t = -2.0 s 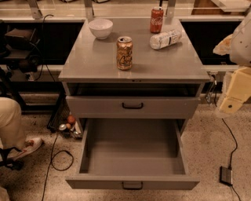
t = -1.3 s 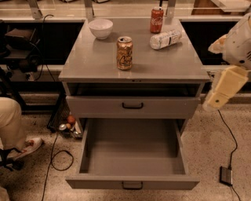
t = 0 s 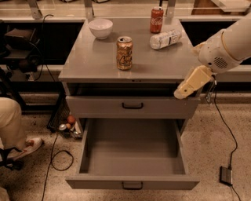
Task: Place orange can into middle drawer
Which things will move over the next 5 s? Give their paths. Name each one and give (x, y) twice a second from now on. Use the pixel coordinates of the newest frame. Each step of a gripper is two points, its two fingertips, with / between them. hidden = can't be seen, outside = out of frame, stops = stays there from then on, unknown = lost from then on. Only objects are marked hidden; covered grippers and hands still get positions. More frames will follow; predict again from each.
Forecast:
orange can: (125, 53) (125, 53) (125, 53) (125, 53) (125, 53) (125, 53) (125, 53) (124, 53) (124, 53) (141, 55) (157, 61)
robot gripper: (178, 96)/(193, 51) (163, 80)/(184, 43) (150, 69)/(173, 40) (140, 67)/(163, 39) (131, 64)/(153, 38) (123, 61)/(145, 37) (117, 60)/(139, 37) (116, 54)/(128, 40) (115, 52)/(124, 41) (132, 54)/(140, 42) (147, 60)/(156, 48)

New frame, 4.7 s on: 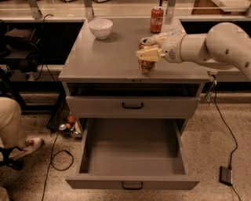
orange can: (147, 55) (162, 64) (172, 76) (172, 80) (169, 96) (164, 114) (158, 126) (154, 129) (149, 134) (146, 142) (143, 150)
robot gripper: (138, 54)/(146, 43) (151, 63)/(161, 51) (161, 75)/(171, 63) (161, 78)/(170, 67) (157, 94)/(166, 83) (153, 112)/(161, 102) (148, 123)/(156, 114) (144, 129)/(153, 120) (140, 135)/(147, 126) (137, 145)/(144, 136) (134, 153)/(140, 144)

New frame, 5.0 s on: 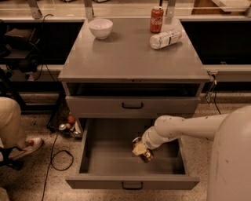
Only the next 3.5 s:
orange can: (143, 150) (139, 153) (135, 156) (133, 158) (132, 158) (132, 158) (131, 157) (131, 156)
robot gripper: (134, 153)/(140, 144) (130, 156)/(137, 147) (126, 159)/(133, 150) (123, 161)/(131, 152) (123, 161)/(130, 152) (123, 161)/(130, 152) (122, 164)/(131, 147) (122, 167)/(133, 143)

